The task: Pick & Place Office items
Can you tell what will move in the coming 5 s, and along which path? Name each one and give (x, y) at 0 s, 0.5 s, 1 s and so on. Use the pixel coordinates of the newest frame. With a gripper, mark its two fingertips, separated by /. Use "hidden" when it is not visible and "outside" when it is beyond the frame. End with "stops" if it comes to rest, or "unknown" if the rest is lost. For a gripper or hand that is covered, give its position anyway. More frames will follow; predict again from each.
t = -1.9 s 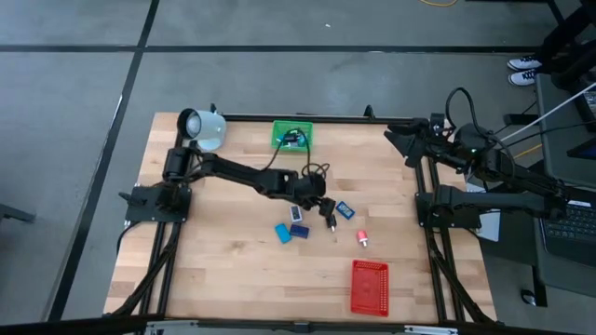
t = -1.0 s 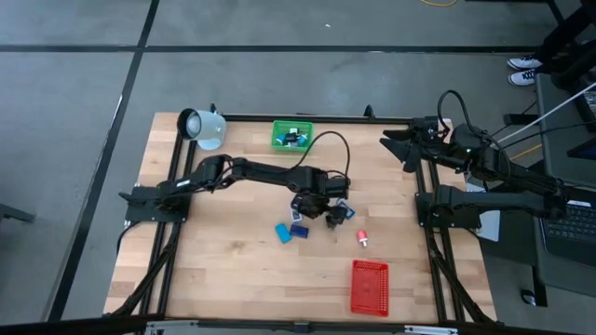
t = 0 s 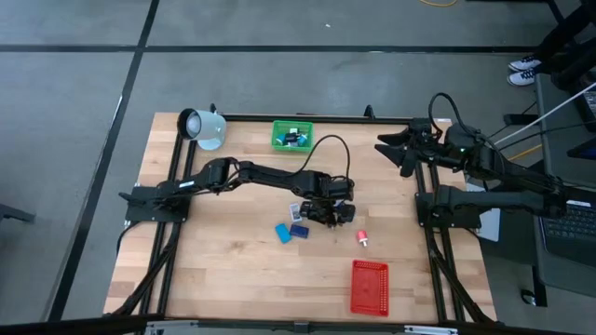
robot's left gripper: (325, 225)/(341, 227) (324, 221)/(333, 223) (333, 220)/(341, 223) (343, 214)/(350, 216) (349, 192)/(354, 196) (348, 157)/(353, 163) (334, 112)/(339, 117) (326, 92)/(331, 97) (293, 110)/(298, 114) (281, 113)/(286, 117) (290, 125)/(295, 128)
robot's right gripper: (375, 146)/(377, 137) (375, 146)/(377, 137) (375, 145)/(377, 137) (375, 145)/(377, 136) (375, 144)/(378, 135) (375, 143)/(378, 136) (376, 139)/(379, 133) (376, 136)/(380, 132) (374, 137)/(378, 134) (364, 138)/(369, 136) (364, 136)/(368, 133)

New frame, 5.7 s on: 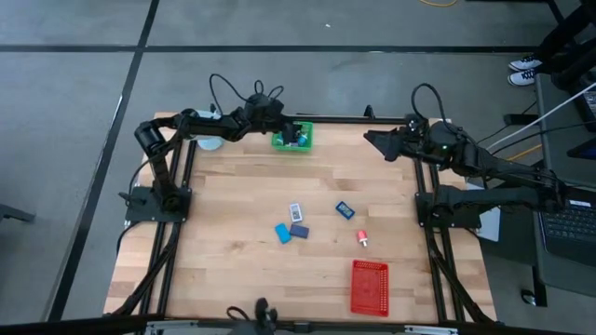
robot's left gripper: (297, 121)/(304, 127) (319, 165)/(321, 172) (314, 191)/(316, 200) (311, 185)/(316, 199) (305, 160)/(310, 172) (306, 158)/(309, 170) (307, 160)/(309, 173) (307, 161)/(309, 174) (307, 161)/(309, 173) (306, 161)/(309, 173) (310, 154)/(312, 166)
robot's right gripper: (364, 134)/(367, 132) (367, 124)/(371, 121) (365, 131)/(367, 126) (364, 142)/(367, 136) (368, 203)/(380, 203) (364, 230)/(379, 231) (358, 237)/(373, 236) (357, 238)/(372, 236) (353, 241)/(366, 239) (354, 240)/(361, 238) (334, 214)/(341, 214)

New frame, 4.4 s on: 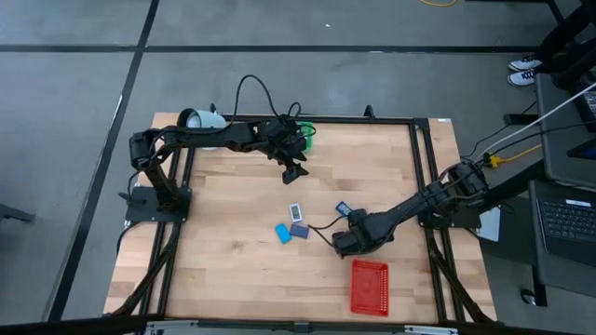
pink binder clip: hidden hidden hidden (316, 202) (315, 200) (313, 199) (304, 196) (304, 195) (304, 195) (304, 195) (303, 181)
robot's left gripper: (306, 161)/(309, 173) (310, 155)/(312, 167) (314, 157)/(308, 170) (312, 167)/(303, 185) (313, 181)/(303, 199) (315, 182)/(304, 201) (310, 186)/(299, 204) (312, 187)/(300, 204) (311, 190)/(303, 201) (311, 192)/(304, 200) (306, 190)/(300, 198)
robot's right gripper: (354, 240)/(362, 238) (338, 223)/(345, 223) (318, 211)/(321, 209) (315, 204)/(315, 204) (318, 206)/(317, 206) (310, 207)/(309, 206) (305, 203)/(303, 203) (305, 202)/(303, 203) (305, 202)/(303, 203) (305, 203)/(304, 203) (307, 207)/(306, 207)

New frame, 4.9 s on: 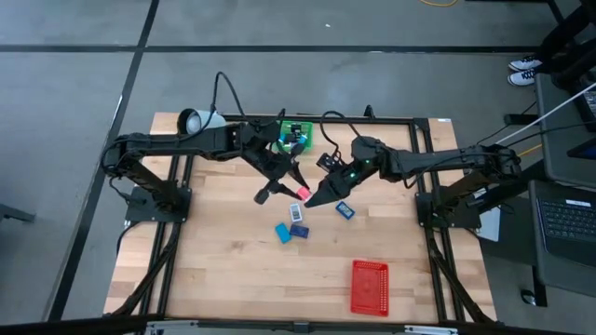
pink binder clip: (304, 194) (295, 132) (288, 134) (283, 130) hidden hidden (286, 131) stops
robot's left gripper: (308, 190)/(302, 198) (295, 131)/(295, 139) (286, 132)/(288, 138) (279, 128)/(282, 134) (279, 124)/(285, 136) (303, 130)/(309, 142) (286, 146)/(296, 158) (262, 136)/(273, 148) (250, 143)/(258, 155) stops
robot's right gripper: (306, 206)/(305, 206) (312, 213)/(321, 209) (312, 188)/(325, 185) (312, 191)/(325, 187) (312, 191)/(325, 186) (336, 197)/(350, 188) (341, 223)/(352, 209) (338, 228)/(348, 213) (334, 218)/(347, 205) (333, 219)/(345, 209) (336, 218)/(342, 213)

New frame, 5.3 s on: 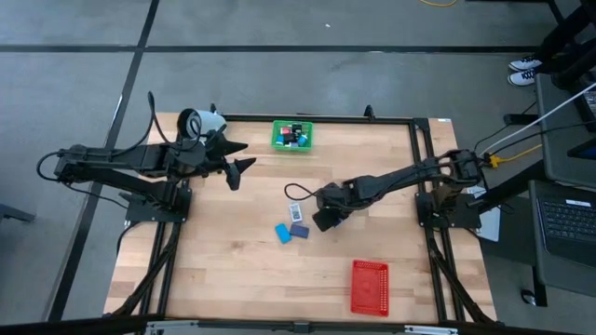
blue labelled eraser: (338, 217) (304, 217) hidden hidden (368, 283) stops
robot's left gripper: (248, 146)/(256, 158) (249, 146)/(256, 160) (250, 148)/(257, 162) (250, 148)/(257, 162) (250, 148)/(257, 162) (250, 148)/(257, 162) (250, 147)/(257, 161) (251, 146)/(257, 159) (236, 139)/(244, 151) stops
robot's right gripper: (326, 219)/(332, 215) (310, 243)/(314, 240) (363, 282)/(370, 278) (362, 280)/(370, 274) (347, 273)/(358, 267) (307, 221)/(317, 220) (303, 207)/(312, 205) (290, 210)/(300, 206) (291, 209)/(301, 205) (290, 212)/(303, 207) (294, 213)/(305, 209)

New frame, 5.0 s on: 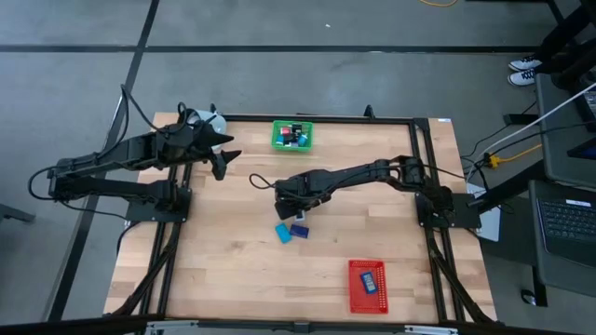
white labelled eraser: (299, 212) (297, 212) (286, 225) hidden hidden hidden (360, 296) stops
robot's right gripper: (294, 213)/(305, 209) (290, 211)/(298, 208) (278, 222)/(285, 216) (328, 271)/(335, 264) (361, 300)/(370, 295) (361, 290)/(374, 283) (311, 236)/(324, 229) (280, 216)/(286, 207) (295, 226)/(298, 219) (299, 232)/(304, 222) (295, 235)/(300, 221)

